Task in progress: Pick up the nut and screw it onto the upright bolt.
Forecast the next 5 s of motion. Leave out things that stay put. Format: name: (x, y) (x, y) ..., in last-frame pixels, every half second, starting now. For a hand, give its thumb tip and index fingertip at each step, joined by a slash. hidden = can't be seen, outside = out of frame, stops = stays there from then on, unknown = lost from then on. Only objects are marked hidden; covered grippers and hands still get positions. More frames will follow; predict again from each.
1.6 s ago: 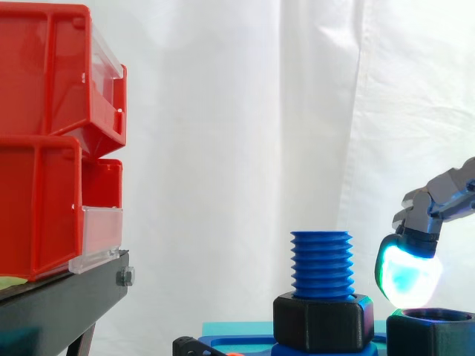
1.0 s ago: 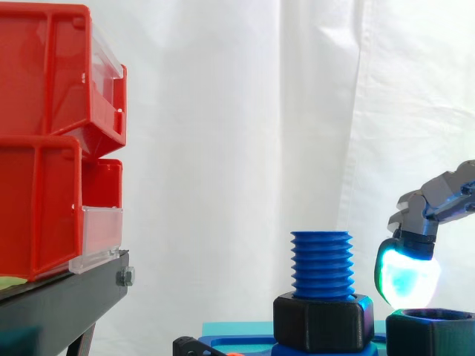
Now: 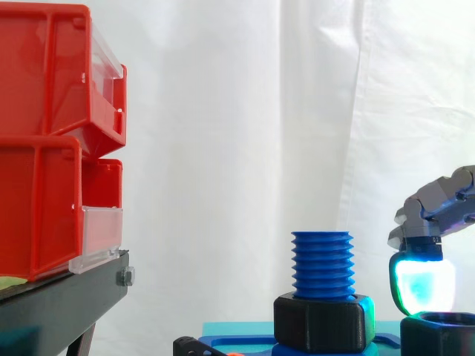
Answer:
black hex nut: (450, 341) (455, 344) (459, 346) stops
five-fingered robot hand: (474, 337)/(432, 313) (474, 300)/(451, 287) (473, 265)/(457, 264) (463, 235)/(406, 254) (459, 220)/(370, 252) (474, 264)/(392, 282) (474, 298)/(407, 302) (474, 306)/(398, 305) (474, 316)/(403, 311) (474, 324)/(403, 317) (474, 326)/(400, 320)

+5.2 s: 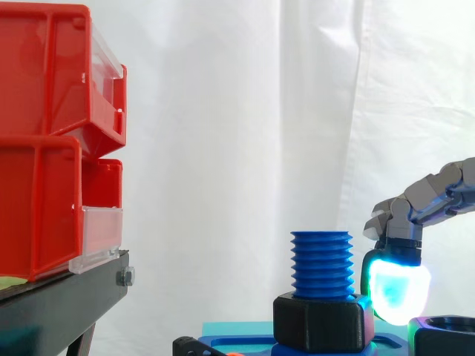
black hex nut: (459, 346) (457, 345) (456, 344) (459, 343) (466, 344) (470, 319) (442, 229) (399, 138) (333, 157) (324, 198) (325, 214)
five-fingered robot hand: (474, 326)/(400, 320) (474, 334)/(409, 328) (474, 337)/(421, 331) (474, 337)/(430, 330) (474, 337)/(442, 332) (474, 309)/(445, 307) (463, 213)/(409, 235) (436, 115)/(361, 163) (368, 144)/(303, 177) (359, 192)/(298, 215) (360, 209)/(301, 231)

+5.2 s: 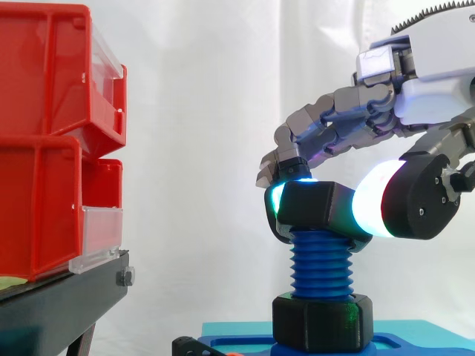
black hex nut: (325, 214) (324, 210) (325, 212) (325, 218) (324, 227) (324, 229) (324, 228) (326, 237) stops
five-fingered robot hand: (359, 208)/(301, 231) (355, 197)/(296, 219) (355, 198)/(296, 219) (357, 206)/(296, 224) (359, 218)/(297, 233) (359, 220)/(297, 237) (357, 213)/(295, 239) (348, 195)/(284, 244) (334, 135)/(259, 231) (325, 76)/(248, 217) (324, 61)/(259, 215)

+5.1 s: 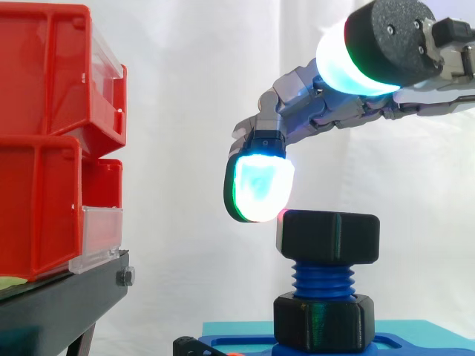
black hex nut: (328, 237) (328, 235) (327, 236) (323, 240) (322, 241) (322, 241) (323, 241) (324, 242) (330, 242) (332, 248) (327, 251)
five-fingered robot hand: (324, 61)/(262, 216) (331, 99)/(273, 225) (334, 126)/(300, 228) (331, 138)/(351, 221) (317, 110)/(305, 208) (300, 71)/(235, 193) (302, 79)/(233, 218) (308, 98)/(248, 252) (326, 134)/(252, 257) (326, 133)/(264, 249) (332, 148)/(302, 242)

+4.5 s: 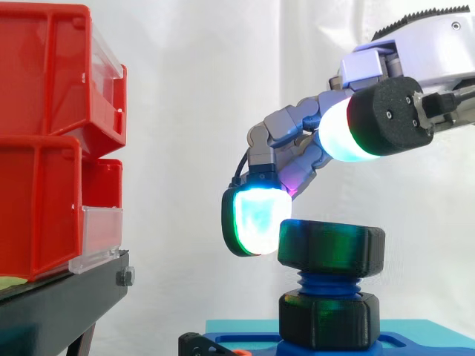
black hex nut: (332, 248) (327, 251) (322, 254) stops
five-fingered robot hand: (326, 133)/(264, 249) (332, 148)/(302, 242) (338, 163)/(341, 235) (332, 151)/(303, 238) (325, 139)/(265, 241) (321, 132)/(245, 243) (328, 150)/(294, 241) (332, 158)/(321, 237) (321, 131)/(264, 223) (316, 112)/(222, 220) (331, 126)/(240, 251)

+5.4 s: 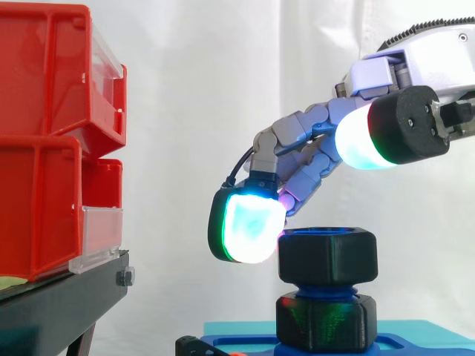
five-fingered robot hand: (342, 142)/(252, 257) (349, 171)/(286, 261) (348, 174)/(346, 250) (332, 139)/(281, 230) (323, 140)/(235, 237) (330, 166)/(253, 263) (334, 173)/(278, 264) (337, 176)/(305, 260) (335, 159)/(315, 239) (326, 135)/(237, 224) (334, 162)/(212, 250)

